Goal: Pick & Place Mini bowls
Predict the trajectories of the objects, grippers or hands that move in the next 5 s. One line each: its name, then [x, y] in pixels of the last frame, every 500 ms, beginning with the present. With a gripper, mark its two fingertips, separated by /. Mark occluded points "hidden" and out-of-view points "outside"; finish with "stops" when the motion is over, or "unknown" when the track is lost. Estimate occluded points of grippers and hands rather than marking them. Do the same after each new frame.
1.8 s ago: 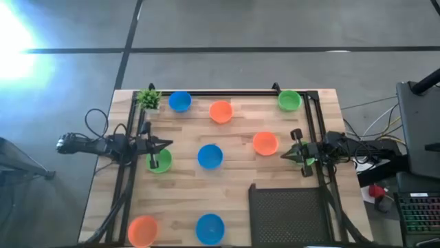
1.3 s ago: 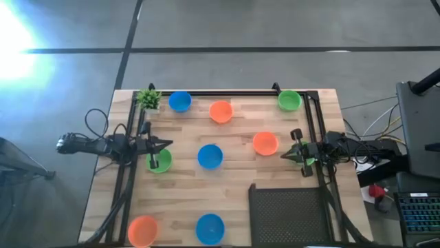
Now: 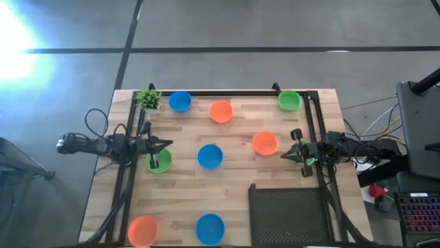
robot's left gripper: [174, 144]/[174, 144] [174, 144]/[174, 144] [174, 144]/[174, 144] [174, 144]/[174, 144] [174, 144]/[174, 144] [174, 146]/[174, 146] [173, 140]/[173, 140] [175, 131]/[175, 131] stops
robot's right gripper: [281, 157]/[281, 157] [281, 157]/[281, 157] [281, 157]/[281, 157] [282, 156]/[282, 156] [282, 156]/[282, 155] [283, 155]/[283, 155] [282, 155]/[282, 155] [282, 155]/[282, 155] [286, 138]/[286, 138] [294, 112]/[294, 112] [293, 109]/[293, 109]

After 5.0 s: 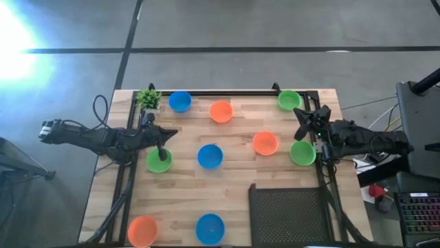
green mini bowl: [289, 101] [289, 101] [289, 101] [289, 101] [289, 101] hidden hidden hidden hidden hidden [288, 116]
robot's right gripper: [293, 109]/[293, 109] [291, 106]/[291, 106] [287, 107]/[287, 107] [286, 105]/[286, 105] [282, 106]/[283, 105] [282, 106]/[287, 104] [281, 107]/[286, 105] [280, 108]/[285, 106] [282, 107]/[282, 107] [281, 106]/[281, 106] [278, 116]/[278, 116]

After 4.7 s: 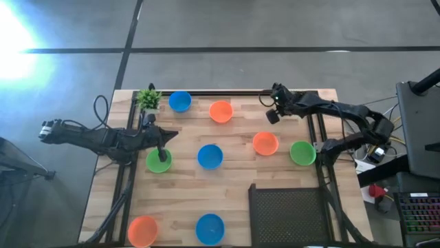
green mini bowl: hidden [288, 116] [283, 136] [287, 155] [290, 174] [295, 190] [301, 202] [307, 215] [310, 223] [311, 226] [315, 230]
robot's right gripper: [280, 108]/[280, 108] [277, 126]/[277, 126] [276, 146]/[276, 146] [280, 167]/[280, 167] [288, 184]/[288, 184] [298, 201]/[298, 201] [306, 213]/[306, 213] [306, 225]/[306, 225] [305, 234]/[305, 234] stops

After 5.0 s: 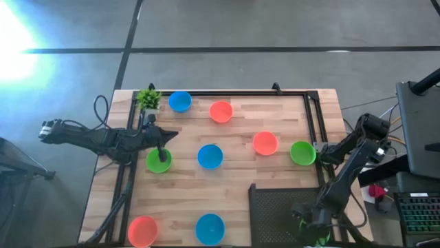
robot's right gripper: [305, 235]/[306, 232] [296, 223]/[296, 221] [285, 195]/[285, 193] [273, 168]/[274, 166] [268, 150]/[269, 149] [275, 137]/[276, 136] [279, 137]/[280, 136] [278, 138]/[280, 138] [277, 138]/[278, 137] [277, 139]/[278, 139] [273, 143]/[274, 143]

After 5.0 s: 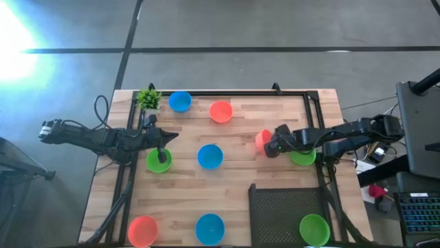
orange mini bowl: [266, 141] [261, 144] [260, 143] [260, 144] [260, 144] [261, 143] [261, 145] [262, 146] [261, 151] [268, 168] [278, 189]
robot's right gripper: [274, 143]/[275, 143] [270, 141]/[271, 141] [270, 141]/[271, 140] [268, 139]/[269, 139] [270, 139]/[272, 138] [271, 139]/[273, 139] [271, 142]/[272, 142] [271, 142]/[271, 142] [269, 144]/[269, 144] [275, 158]/[275, 158] [285, 179]/[285, 179]

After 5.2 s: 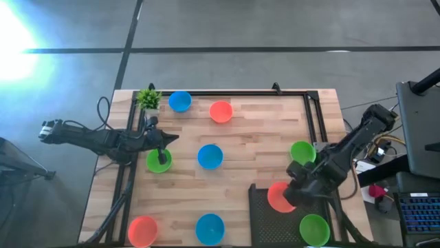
orange mini bowl: [282, 197] [283, 216] [278, 231] stops
robot's left gripper: [178, 136]/[178, 136] [180, 143]/[180, 143] [181, 152]/[181, 152] [181, 156]/[181, 156] [192, 157]/[192, 157] [204, 161]/[204, 161] stops
robot's right gripper: [289, 187]/[289, 187] [290, 206]/[291, 205] [284, 218]/[284, 218] [284, 219]/[284, 219] [284, 219]/[284, 219] [284, 219]/[284, 219] [283, 220]/[283, 219] [283, 220]/[284, 219] [283, 221]/[285, 218] [281, 216]/[282, 213] [281, 198]/[282, 195]

